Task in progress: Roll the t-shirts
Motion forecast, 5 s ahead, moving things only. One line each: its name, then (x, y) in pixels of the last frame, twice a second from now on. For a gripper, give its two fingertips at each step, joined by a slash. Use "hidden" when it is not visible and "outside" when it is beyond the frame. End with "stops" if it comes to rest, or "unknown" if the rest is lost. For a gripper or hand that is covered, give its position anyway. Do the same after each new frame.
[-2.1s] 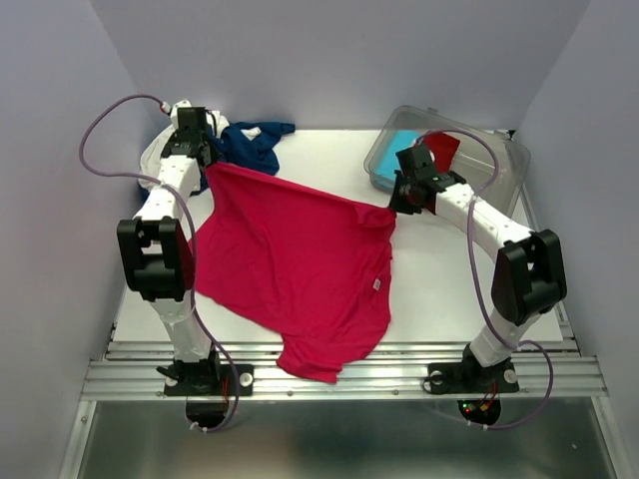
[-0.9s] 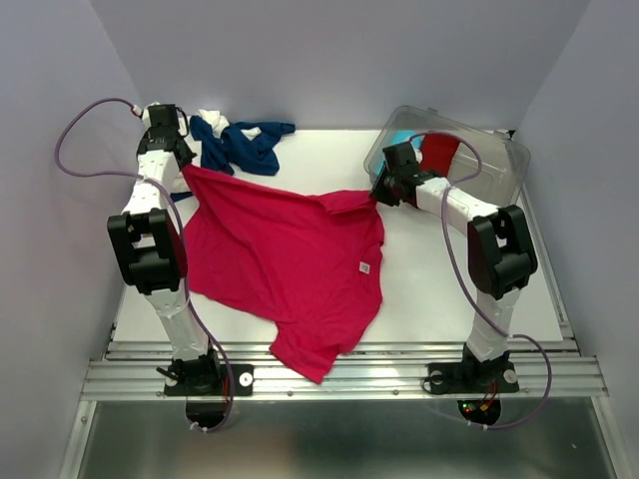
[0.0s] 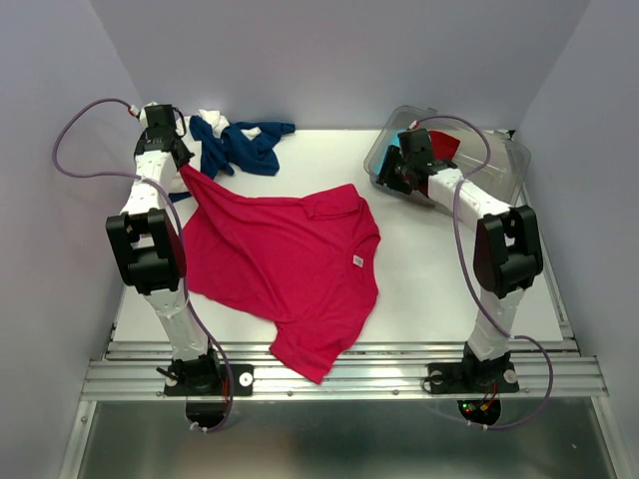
clear plastic bin: (446, 162) (446, 162) (446, 162) (441, 162) (440, 163) (442, 166) (447, 166) (463, 164) stops
rolled cyan t-shirt: (396, 159) (396, 159) (396, 159) (390, 160) (388, 161) (390, 160) (395, 159) (411, 159) stops
rolled dark red t-shirt: (433, 162) (433, 162) (433, 162) (426, 163) (425, 164) (425, 164) (430, 163) (446, 162) stops
robot's right gripper: (378, 180)/(392, 185) (365, 165)/(378, 168) (356, 164)/(369, 166) (334, 166)/(347, 167) (336, 163)/(351, 163) (320, 168)/(335, 167) (337, 171)/(353, 172) (358, 169)/(374, 171) (362, 168)/(378, 170) (363, 182)/(382, 184) (352, 205)/(363, 206)

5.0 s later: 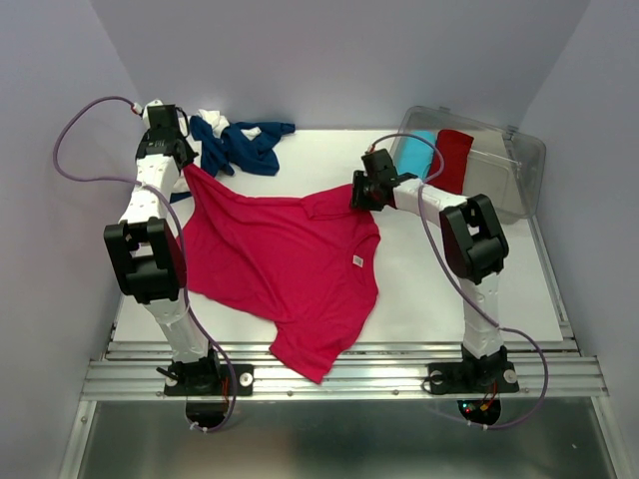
magenta t-shirt: (283, 263) (283, 263) (283, 263) (283, 263) (283, 263) (284, 261) (288, 256) (295, 249) (302, 246) (308, 245) (310, 245)
robot's left gripper: (184, 160)/(184, 160) (184, 160)/(184, 160) (184, 160)/(184, 160) (184, 160)/(184, 160) (184, 160)/(184, 160) (184, 160)/(184, 160) (195, 151)/(195, 151) (213, 142)/(213, 142) (235, 134)/(235, 134) (239, 130)/(239, 130) (241, 137)/(241, 137)
robot's right gripper: (352, 205)/(363, 206) (351, 203)/(360, 204) (352, 202)/(360, 203) (352, 202)/(356, 203) (353, 203)/(353, 203) (365, 194)/(365, 194) (388, 177)/(388, 177) (412, 172)/(412, 172) (425, 179)/(425, 179) (434, 173)/(434, 173) (433, 177)/(433, 177)

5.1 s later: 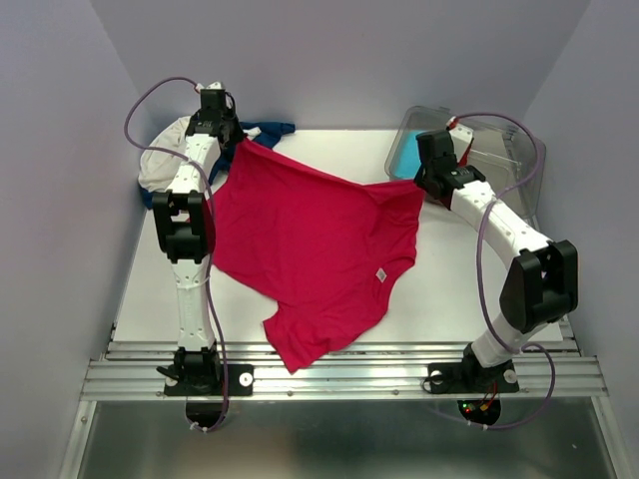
magenta t-shirt: (310, 245) (308, 251) (305, 256) (302, 261) (301, 263) stops
robot's left gripper: (241, 138)/(241, 138) (238, 149)/(238, 149) (230, 151)/(230, 151) (221, 162)/(221, 162) (220, 180)/(220, 180) (216, 192)/(216, 192) (210, 202)/(217, 199) (194, 178)/(213, 171) (203, 182)/(221, 175) stops
robot's right gripper: (431, 178)/(431, 178) (422, 207)/(422, 207) (400, 220)/(400, 220) (389, 242)/(389, 242) (387, 259)/(387, 259) (383, 276)/(383, 276) (380, 281)/(380, 281) (377, 288)/(377, 288) (363, 288)/(363, 288) (352, 296)/(353, 295) (358, 289)/(367, 288)

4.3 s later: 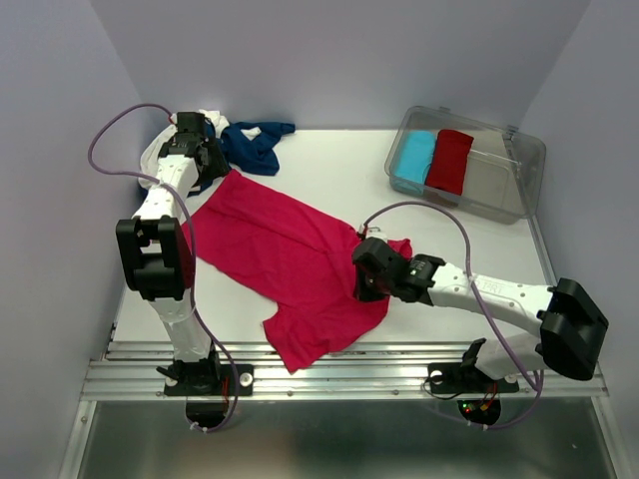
robot's left gripper: (204, 182)/(222, 175) (205, 183)/(223, 177) (207, 183)/(225, 177) (213, 183)/(231, 177) (213, 185)/(231, 180) (214, 188)/(232, 182) (216, 189)/(235, 183) (220, 188)/(238, 183) (221, 188)/(239, 183) (231, 189)/(248, 183) (248, 205)/(264, 200)
robot's right gripper: (355, 292)/(355, 292) (356, 296)/(366, 294) (343, 278)/(352, 276) (344, 282)/(344, 282) (334, 274)/(334, 274) (339, 278)/(347, 276) (388, 251)/(399, 253) (396, 256)/(396, 257) (402, 260)/(402, 260) (409, 275)/(411, 276) (407, 258)/(411, 259)

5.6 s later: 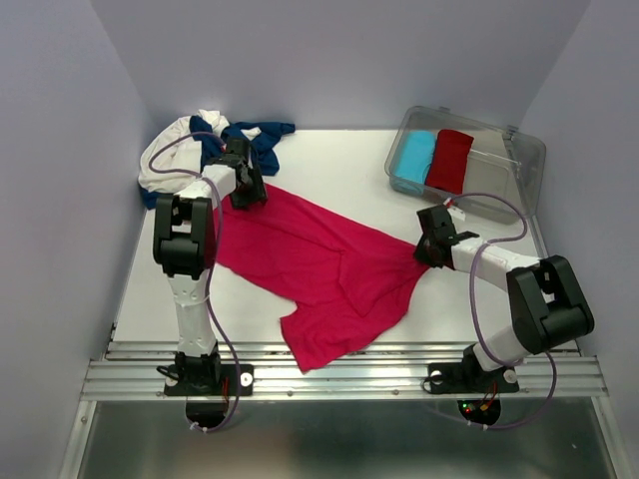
magenta t-shirt: (315, 266) (327, 265) (327, 265) (326, 264) (326, 264) (325, 266) stops
robot's left gripper: (249, 208)/(265, 204) (258, 209)/(274, 205) (237, 185)/(253, 179) (240, 193)/(256, 187) (241, 193)/(257, 187) (242, 194)/(258, 188) (240, 196)/(255, 190) (232, 211)/(247, 205) (234, 210)/(236, 209) (241, 179)/(241, 179) (255, 146)/(255, 146)
robot's right gripper: (422, 256)/(425, 258) (430, 250)/(439, 254) (395, 268)/(408, 272) (385, 292)/(395, 294) (389, 292)/(389, 292) (381, 293)/(381, 293) (384, 301)/(384, 301) stops

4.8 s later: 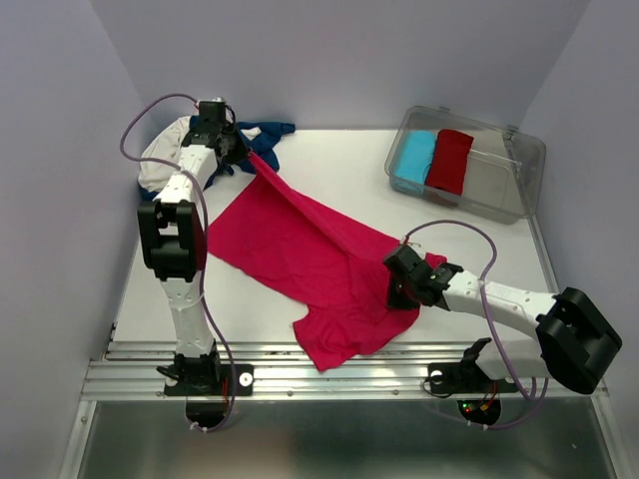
magenta t-shirt: (321, 266) (321, 266) (321, 266) (321, 266) (321, 267) (321, 268) (329, 264) (332, 263) stops
robot's left gripper: (249, 155)/(249, 155) (260, 147)/(260, 147) (241, 181)/(241, 181) (235, 196)/(235, 196) (219, 201)/(234, 193) (258, 177)/(272, 172) (255, 194)/(268, 190) (254, 196)/(267, 191) (241, 182)/(256, 176) (197, 252)/(212, 242) (199, 253)/(212, 242)
robot's right gripper: (388, 304)/(388, 304) (386, 299)/(386, 299) (387, 300)/(387, 300) (387, 300)/(387, 300) (388, 296)/(407, 299) (416, 259)/(428, 264) (425, 247)/(434, 252) (433, 239)/(441, 245) (434, 240)/(454, 251) (422, 244)/(445, 254) (396, 257)/(422, 261)

